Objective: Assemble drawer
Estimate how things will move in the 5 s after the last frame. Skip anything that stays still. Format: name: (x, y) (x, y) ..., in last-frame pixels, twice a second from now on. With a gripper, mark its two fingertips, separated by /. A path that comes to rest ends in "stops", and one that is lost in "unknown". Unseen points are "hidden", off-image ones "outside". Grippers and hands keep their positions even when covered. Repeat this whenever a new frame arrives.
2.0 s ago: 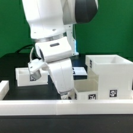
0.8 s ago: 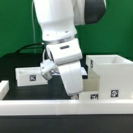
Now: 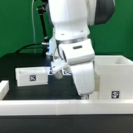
white drawer with knob: (99, 93) (101, 93) (106, 93) stops
gripper: (84, 100)/(79, 89) (86, 100)/(81, 89) (92, 100)/(86, 89) (72, 100)/(68, 89) (56, 87)/(56, 79) (52, 84)/(53, 77) (44, 83)/(53, 76) (41, 80)/(56, 73) (34, 72)/(52, 68) (34, 64)/(52, 60) (36, 65)/(53, 62)

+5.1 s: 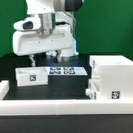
white drawer with knob: (32, 76) (32, 76) (32, 76) (32, 76) (33, 76) (36, 76) (40, 75) (44, 74) (49, 74) (55, 73) (62, 73)
gripper: (37, 66)/(54, 63) (38, 70)/(55, 67) (38, 70)/(55, 67) (38, 77)/(55, 74) (40, 77)/(53, 75) (47, 76)/(48, 76) (48, 76)/(49, 75) (56, 71)/(57, 70) (58, 70)/(59, 70) stops

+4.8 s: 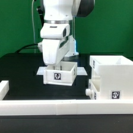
white drawer with knob: (60, 73) (64, 74) (67, 74) (70, 75) (73, 76) (75, 78) (78, 79) (79, 80) (80, 79) (81, 79) (84, 80)
gripper: (58, 71)/(59, 70) (58, 71)/(58, 71) (60, 72)/(60, 71) (61, 72)/(61, 72) (65, 74)/(64, 74) (65, 75)/(65, 75) (68, 77)/(68, 76) (69, 77)/(69, 77) (70, 76)/(70, 75) (71, 76)/(71, 76) (74, 77)/(73, 77)

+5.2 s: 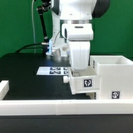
white drawer with knob: (85, 80) (86, 80) (86, 80) (86, 79) (86, 79) (86, 79) (86, 79) (86, 79) (86, 79) (87, 79) (93, 79)
gripper: (75, 78)/(75, 77) (76, 77)/(76, 77) (76, 77)/(76, 77) (77, 79)/(76, 75) (76, 69)/(74, 63) (61, 63)/(61, 57) (56, 71)/(55, 64) (46, 79)/(46, 71) (56, 86)/(55, 77) (71, 86)/(69, 76) (71, 86)/(70, 76)

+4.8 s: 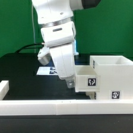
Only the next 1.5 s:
white drawer with knob: (90, 79) (97, 79) (106, 79) (110, 79)
gripper: (71, 86)/(69, 76) (78, 86)/(75, 77) (90, 86)/(86, 77) (92, 86)/(87, 76)

